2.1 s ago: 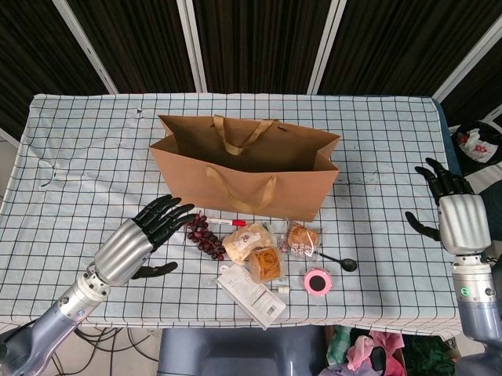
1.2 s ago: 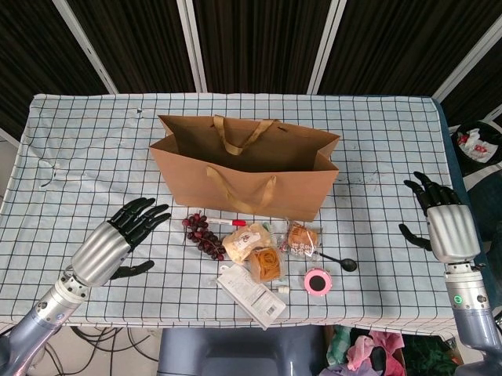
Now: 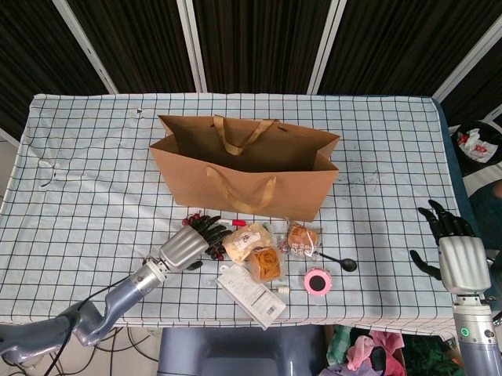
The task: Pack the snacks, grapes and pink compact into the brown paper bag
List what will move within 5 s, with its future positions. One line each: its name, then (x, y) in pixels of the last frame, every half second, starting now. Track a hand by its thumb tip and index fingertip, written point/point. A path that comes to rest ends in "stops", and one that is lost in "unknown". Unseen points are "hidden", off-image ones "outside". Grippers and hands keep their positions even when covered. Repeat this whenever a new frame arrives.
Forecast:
bunch of dark red grapes: (205, 236) (205, 236) (203, 234) (200, 232) (198, 237) (203, 226) (225, 174) (246, 141) hidden hidden hidden
left robot hand: (202, 263)/(231, 232) (207, 251)/(233, 227) (207, 243)/(224, 225) (204, 239)/(215, 225) (203, 242)/(216, 229) (208, 230)/(224, 212) (226, 182)/(245, 155) (249, 154)/(271, 118) (248, 161)/(273, 115) (197, 180)/(218, 127) (148, 250)/(170, 208)
right robot hand: (411, 251)/(418, 208) (413, 252)/(420, 210) (415, 254)/(423, 212) (417, 253)/(427, 212) (420, 253)/(431, 212) (424, 252)/(436, 211) (430, 249)/(443, 208) (435, 243)/(449, 202) (435, 242)/(449, 201) (423, 240)/(433, 199) (420, 244)/(429, 202)

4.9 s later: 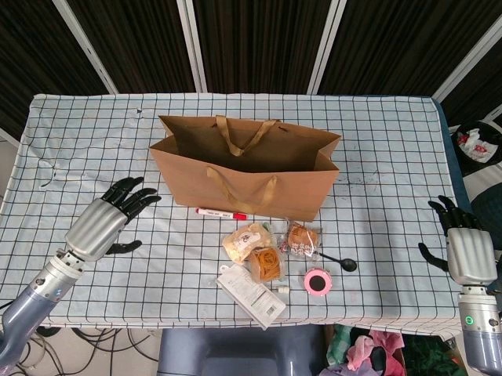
pale yellow snack packet: (247, 242) (247, 242) (247, 242) (248, 242) (248, 240) (238, 235) (231, 233) (231, 214) (251, 152) (260, 157) hidden
left robot hand: (141, 243)/(161, 198) (182, 267)/(208, 231) (224, 270)/(253, 237) (238, 265)/(267, 233) (238, 257)/(263, 231) (230, 248)/(250, 228) (217, 249)/(243, 226) (211, 236)/(244, 206) (238, 174)/(263, 133) (253, 163)/(271, 119) (232, 176)/(256, 125)
right robot hand: (420, 244)/(428, 202) (422, 245)/(433, 204) (427, 247)/(438, 205) (431, 248)/(443, 206) (437, 250)/(450, 208) (438, 252)/(452, 211) (437, 252)/(450, 210) (438, 251)/(451, 211) (440, 254)/(451, 214) (442, 257)/(454, 216) (442, 258)/(454, 217)

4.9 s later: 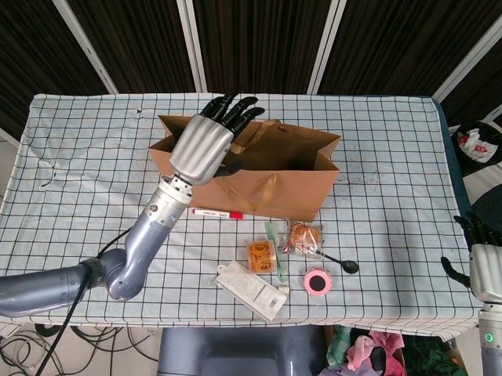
clear tub of orange snacks: (262, 257) (262, 257) (262, 257) (262, 257) (262, 257) (262, 257) (262, 257) (261, 251) (274, 255) (288, 234) (260, 169)
left robot hand: (242, 164)/(264, 110) (195, 224)/(220, 182) (220, 254)/(247, 239) (243, 268)/(272, 256) (254, 263)/(285, 244) (256, 265)/(285, 244) (256, 268)/(285, 249) (254, 262)/(279, 244) (265, 267)/(293, 251) (275, 249)/(306, 227) (247, 183)/(272, 151)
right robot hand: (442, 258)/(454, 217) (441, 258)/(452, 218) (445, 258)/(456, 218) (448, 258)/(461, 219) (453, 259)/(469, 219) (453, 259)/(470, 219) (455, 261)/(472, 222) stops

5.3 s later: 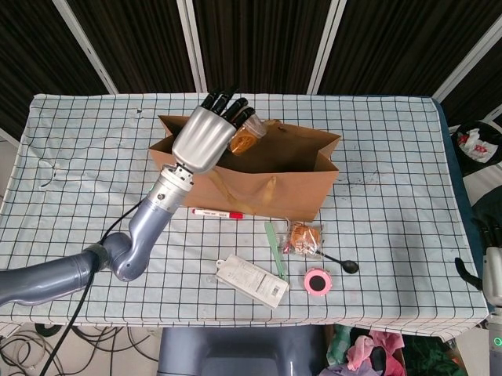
clear tub of orange snacks: (245, 134) (243, 151) (241, 170) stops
round pink compact: (318, 282) (318, 282) (318, 282) (318, 282) (318, 282) (318, 282) (317, 282) (315, 282) (322, 267) (355, 211) (360, 155)
left robot hand: (232, 148)/(254, 110) (229, 161)/(258, 119) (212, 166)/(241, 117) (149, 212)/(168, 162) (111, 245)/(122, 196) (90, 266)/(96, 217) (90, 265)/(95, 216) (89, 260)/(93, 211) stops
right robot hand: (457, 258)/(473, 219) (455, 259)/(472, 220) (453, 258)/(469, 219) (419, 257)/(423, 211) (375, 275)/(361, 231) (336, 296)/(306, 257) (326, 301)/(297, 265) (318, 296)/(297, 266) (321, 282)/(309, 254) (346, 226)/(343, 194) (349, 172)/(348, 134)

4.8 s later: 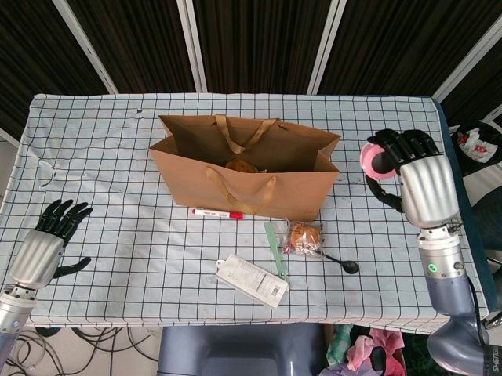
round pink compact: (380, 161) (326, 146) (294, 146) hidden hidden hidden hidden hidden hidden hidden hidden
left robot hand: (90, 258)/(93, 209) (86, 256)/(88, 206) (81, 255)/(80, 203) (80, 255)/(78, 202) stops
right robot hand: (366, 176)/(369, 139) (319, 166)/(312, 127) (293, 167)/(280, 125) (289, 170)/(279, 112) (342, 174)/(344, 109) (387, 217)/(394, 158) (348, 260)/(346, 207) (318, 266)/(314, 217) (308, 263)/(304, 217) (300, 260)/(296, 220) (299, 251)/(297, 223)

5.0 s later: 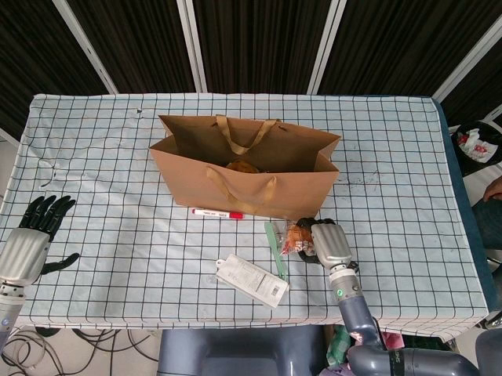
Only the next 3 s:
bun in clear wrapper: (300, 240) (354, 208) (353, 148) (288, 137) (267, 160) (265, 168) hidden
left robot hand: (79, 255)/(75, 202) (80, 255)/(76, 202) (80, 254)/(76, 201) (78, 253)/(73, 200) (76, 252)/(71, 198) (73, 251)/(67, 197) (70, 251)/(63, 197)
right robot hand: (299, 251)/(297, 223) (351, 226)/(358, 191) (348, 171)/(360, 129) (287, 159)/(287, 108) (270, 167)/(276, 105) (328, 157)/(356, 89) (398, 154)/(442, 85)

